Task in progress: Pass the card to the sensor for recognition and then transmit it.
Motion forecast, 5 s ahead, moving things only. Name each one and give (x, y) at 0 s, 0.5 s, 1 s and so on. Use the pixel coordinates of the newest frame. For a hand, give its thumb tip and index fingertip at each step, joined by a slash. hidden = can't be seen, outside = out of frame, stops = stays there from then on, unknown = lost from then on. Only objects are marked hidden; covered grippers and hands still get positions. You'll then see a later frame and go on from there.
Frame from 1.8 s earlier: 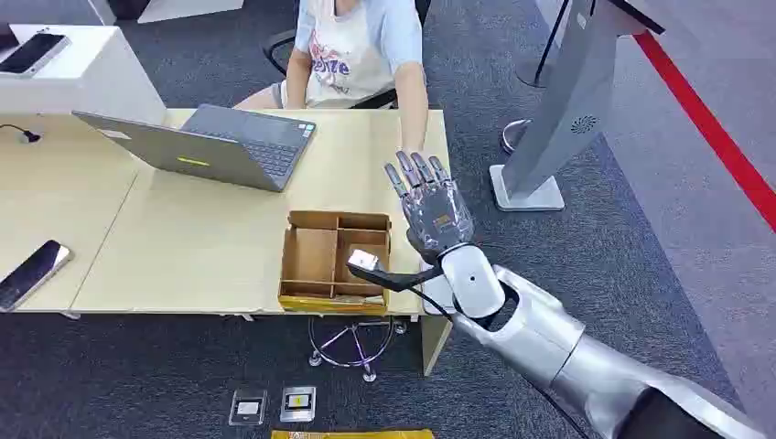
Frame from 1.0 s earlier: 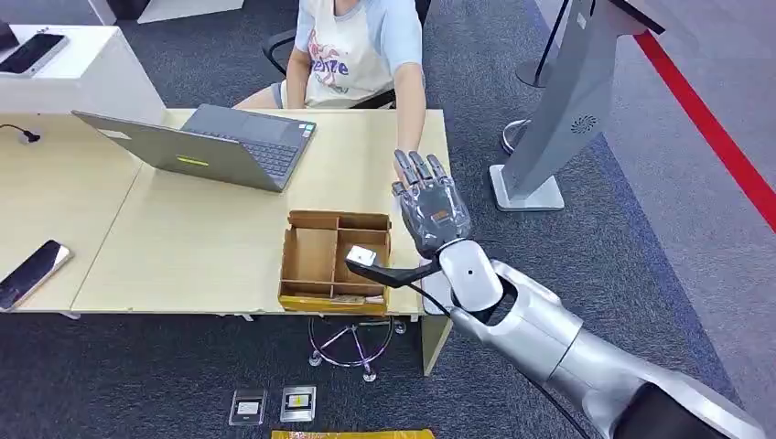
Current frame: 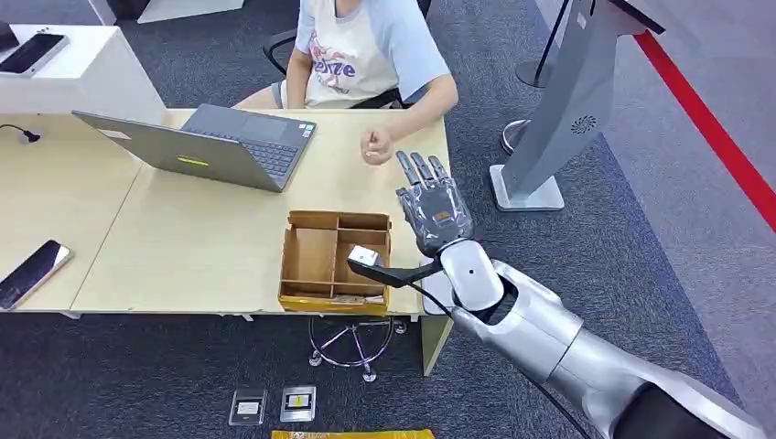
right robot hand: (405, 205)/(400, 193) (407, 208)/(402, 196) (412, 223)/(407, 211) (417, 240)/(412, 230) (422, 259)/(418, 249) (420, 273)/(415, 264) (417, 274)/(412, 264) (415, 266)/(410, 256) (406, 245)/(400, 235) (387, 225)/(381, 213) (350, 205)/(343, 190)
human hand on the left: (365, 147)/(367, 159) (347, 144)/(344, 155) (343, 143)/(339, 154) (343, 143)/(339, 154) (343, 143)/(339, 154) (343, 143)/(339, 154) (343, 143)/(339, 154) (343, 143)/(339, 154) (345, 144)/(341, 155) (355, 146)/(353, 158) (375, 154)/(383, 170)

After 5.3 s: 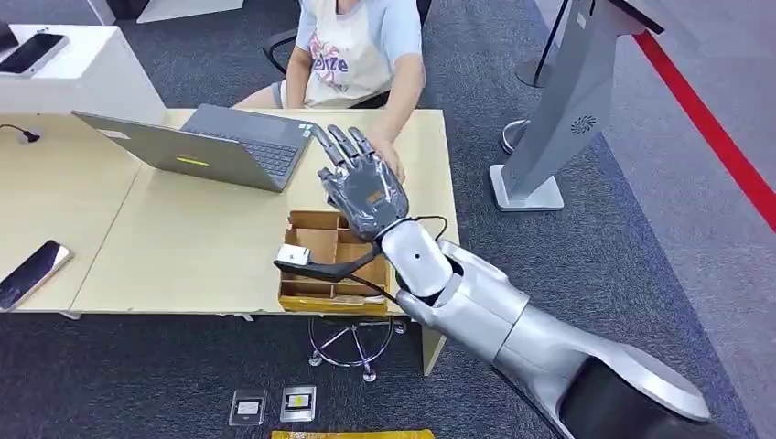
right robot hand: (330, 190)/(321, 173) (335, 192)/(326, 175) (330, 182)/(330, 163) (337, 223)/(310, 152) (338, 256)/(323, 182) (351, 302)/(342, 224) (334, 334)/(325, 256) (304, 345)/(289, 266) (313, 331)/(298, 260) (330, 322)/(314, 257) (356, 321)/(341, 258)
human hand on the left: (367, 161)/(381, 182) (349, 165)/(355, 187) (343, 155)/(343, 176) (320, 115)/(323, 124) (308, 108)/(316, 116) (319, 120)/(316, 128) stops

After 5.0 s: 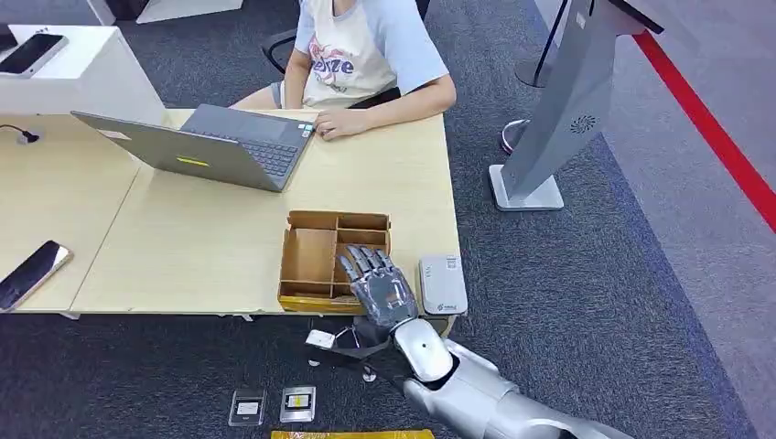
right robot hand: (356, 321)/(341, 258) (363, 315)/(349, 252) (365, 307)/(349, 244) (360, 305)/(344, 239) (359, 308)/(343, 240) (353, 314)/(338, 247) (339, 317)/(326, 251) (333, 317)/(320, 252) (327, 317)/(314, 252) (331, 324)/(318, 256) (327, 325)/(313, 257)

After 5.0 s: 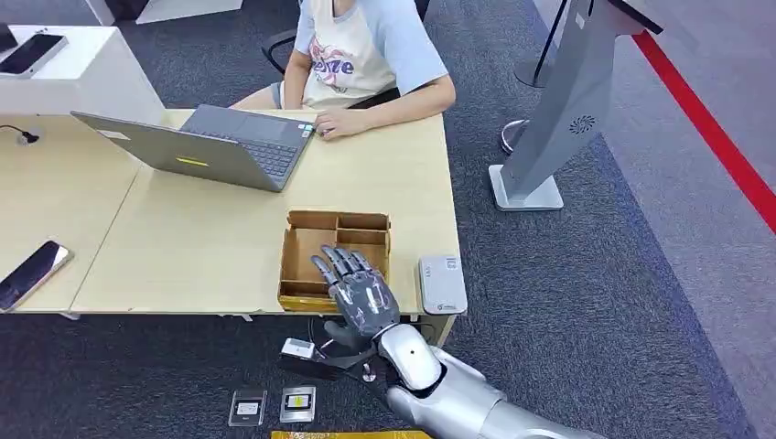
brown card: hidden hidden hidden hidden hidden hidden hidden (347, 284) (344, 274) (340, 258) (331, 229)
right robot hand: (327, 325)/(313, 257) (326, 330)/(310, 264) (327, 330)/(311, 265) (332, 312)/(321, 258) (339, 286)/(337, 250) (343, 281)/(342, 245) (343, 273)/(341, 236) (343, 266)/(340, 227) (341, 253)/(337, 211) (338, 237)/(333, 191) (327, 205)/(322, 157)

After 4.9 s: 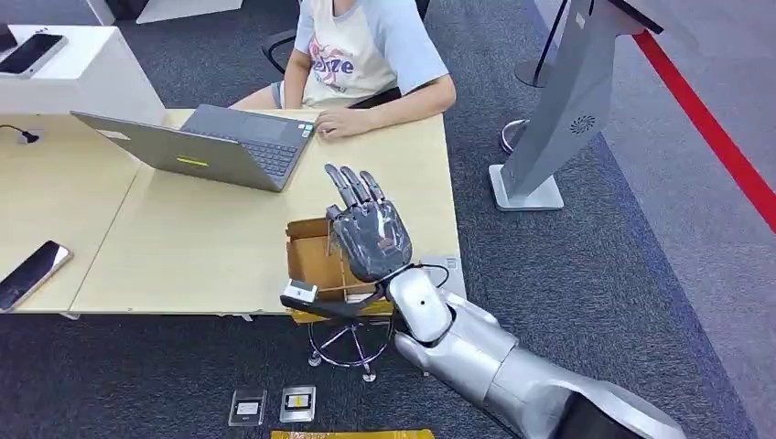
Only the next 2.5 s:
brown card: (333, 236) (329, 204) (351, 190) (355, 179) (358, 169) (361, 161)
right robot hand: (331, 213)/(327, 166) (320, 176)/(312, 127) (343, 159)/(340, 118) (351, 159)/(345, 118) (360, 159)/(350, 118) (367, 159)/(354, 118)
human hand on the left: (318, 120)/(316, 130) (343, 139)/(345, 155) (360, 170)/(363, 192) (362, 165)/(359, 185) (364, 159)/(355, 179) (365, 155)/(352, 173)

